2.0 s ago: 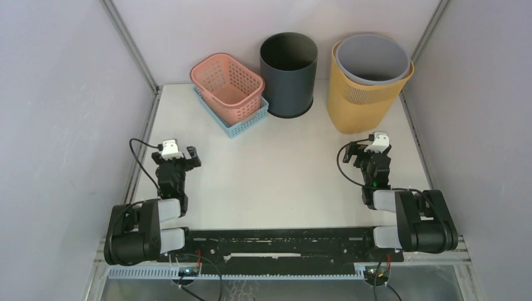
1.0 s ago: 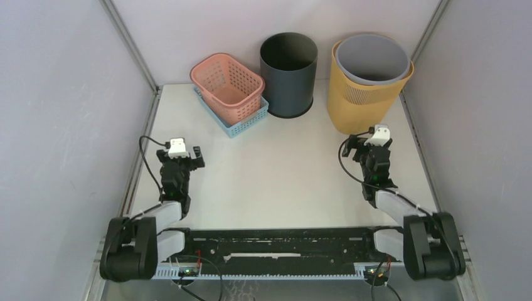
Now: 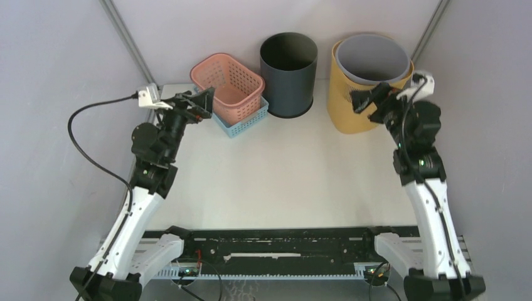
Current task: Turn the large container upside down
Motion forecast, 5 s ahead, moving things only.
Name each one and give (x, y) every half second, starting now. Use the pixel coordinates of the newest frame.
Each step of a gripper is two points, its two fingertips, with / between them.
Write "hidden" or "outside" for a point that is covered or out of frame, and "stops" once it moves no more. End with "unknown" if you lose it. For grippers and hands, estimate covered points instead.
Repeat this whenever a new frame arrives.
pink perforated basket: (229, 87) (229, 87) (229, 87) (229, 87) (229, 87) (229, 87) (229, 87) (228, 87) (228, 89) (233, 90) (244, 77)
robot's left gripper: (191, 91)/(211, 87) (208, 113)/(222, 104) (232, 138)/(251, 134) (232, 141)/(252, 138) (230, 144)/(250, 140) (228, 147)/(248, 144) (201, 110)/(223, 100) (204, 110)/(224, 100) (212, 99)/(212, 99) (210, 101)/(210, 101) (213, 96)/(213, 96)
robot's right gripper: (353, 91)/(374, 98) (363, 67)/(382, 75) (345, 72)/(363, 74) (355, 73)/(361, 73) (352, 73)/(363, 74) (349, 75)/(363, 75) (349, 82)/(368, 83) (346, 103)/(365, 104) (320, 137)/(337, 135) stops

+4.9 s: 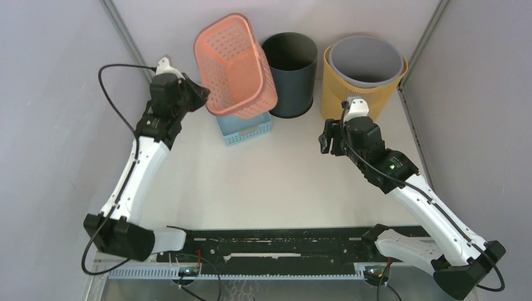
pink perforated basket: (235, 67) (302, 141) (311, 158) (289, 156) (289, 157) (290, 157) (301, 153) (312, 148) (317, 156) (312, 157) (305, 157)
robot's left gripper: (208, 90)/(208, 90) (269, 148)/(269, 148) (279, 169)/(279, 169) (258, 172)/(267, 170) (243, 158)/(254, 155) (260, 145)/(272, 141) (289, 143)/(291, 142) (308, 136)/(308, 136) (307, 141)/(307, 141) (299, 142)/(299, 142) (283, 144)/(283, 144)
robot's right gripper: (320, 138)/(338, 136) (340, 136)/(358, 138) (339, 151)/(356, 154) (336, 151)/(354, 154) (334, 151)/(351, 154) (332, 152)/(349, 154) (331, 153)/(348, 155) (342, 146)/(360, 148) (346, 145)/(364, 148) (344, 145)/(362, 148) (340, 147)/(358, 149)

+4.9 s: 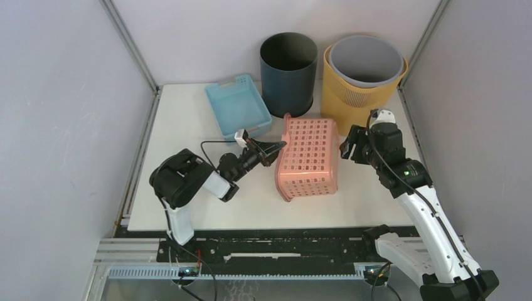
pink perforated basket: (307, 157) (302, 162) (307, 183) stops
light blue basket: (239, 109) (239, 109) (239, 109) (239, 109) (239, 109) (237, 130) (237, 137) (237, 137) (231, 137) (235, 127) (245, 131)
robot's left gripper: (286, 143)/(286, 143) (274, 161)/(274, 158) (270, 170)/(276, 166) (244, 123)/(264, 120) (232, 124)/(250, 123) (218, 160)/(236, 157) (231, 144)/(253, 140) (253, 144)/(273, 141) (259, 142)/(259, 142) (235, 118)/(235, 118) (247, 134)/(247, 134)
robot's right gripper: (342, 146)/(359, 149) (330, 149)/(348, 150) (320, 150)/(337, 151) (320, 151)/(338, 151) (320, 154)/(337, 154) (314, 154)/(331, 154) (313, 155)/(330, 154) (318, 156)/(335, 155) stops

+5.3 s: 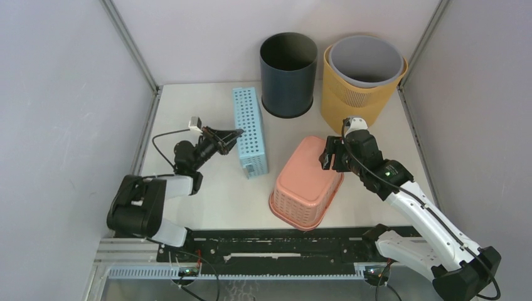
pink perforated basket: (307, 183) (307, 183) (307, 183) (310, 183) (312, 183) (312, 183) (303, 177) (279, 166) (259, 162) (249, 160) (249, 160)
light blue basket: (250, 132) (251, 139) (249, 149) (245, 153) (245, 153) (231, 155) (204, 158) (198, 157) (190, 156) (186, 155) (186, 155)
robot's left gripper: (242, 130)/(242, 130) (230, 145)/(230, 142) (213, 157)/(219, 148) (235, 160)/(248, 157) (273, 148)/(287, 147) (256, 157)/(268, 156) (236, 141)/(247, 138) (209, 115)/(221, 109) (199, 160)/(211, 152) (185, 183)/(198, 171) (192, 197)/(202, 187)
robot's right gripper: (320, 158)/(338, 158) (320, 159)/(337, 159) (319, 156)/(337, 156) (328, 152)/(348, 154) (338, 154)/(358, 158) (336, 160)/(355, 166) (324, 154)/(340, 160) (280, 131)/(295, 136) (244, 125)/(259, 128) (273, 150)/(292, 149) (275, 187)/(294, 182)

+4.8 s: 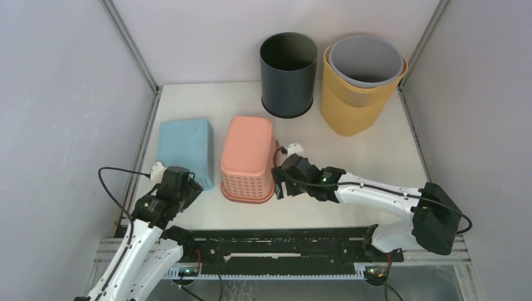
pink perforated basket: (249, 160) (248, 160) (228, 150) (226, 149) (221, 129) (216, 107) stops
light blue basket: (186, 155) (185, 154) (175, 129) (173, 126) (170, 122) (168, 117) (166, 112) stops
robot's left gripper: (189, 198)/(199, 187) (192, 192)/(202, 182) (182, 161)/(190, 152) (175, 154)/(183, 143) (173, 165)/(180, 154) (167, 150)/(173, 141) (164, 138)/(169, 129) (175, 114)/(189, 101) (204, 138)/(224, 128) (209, 148)/(230, 141) (209, 149)/(230, 141)
robot's right gripper: (276, 189)/(296, 182) (273, 167)/(292, 166) (248, 128)/(266, 128) (261, 152)/(281, 148) (229, 193)/(247, 184) (209, 129)/(228, 127) (228, 140)/(247, 135) (298, 75)/(319, 75) (278, 70)/(299, 65) (263, 75)/(281, 66) (267, 77)/(279, 70)

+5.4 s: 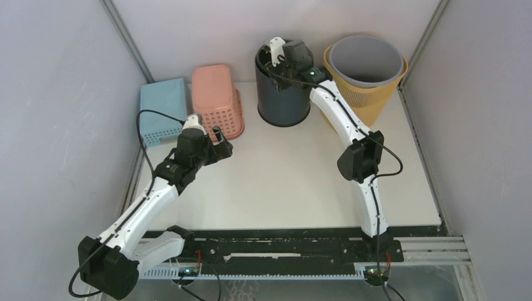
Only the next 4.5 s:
dark cylindrical bin: (283, 83) (287, 110) (286, 139) (282, 151) (281, 153) (283, 149) (271, 151) (256, 156) (220, 162) (184, 158)
robot's left gripper: (210, 153)/(231, 146) (211, 153)/(232, 146) (210, 153)/(231, 146) (211, 153)/(231, 145) (204, 153)/(224, 144) (201, 155)/(221, 146) (197, 156)/(217, 145) (195, 156)/(214, 145) (163, 134)/(183, 123) (156, 142)/(175, 131)
robot's right gripper: (272, 84)/(279, 79) (275, 104)/(277, 102) (269, 158)/(274, 153) (268, 173)/(284, 161) (266, 171)/(266, 171) (276, 139)/(276, 139) (276, 141)/(276, 141) (273, 146)/(273, 146) (246, 142)/(246, 142) (201, 134)/(201, 134)

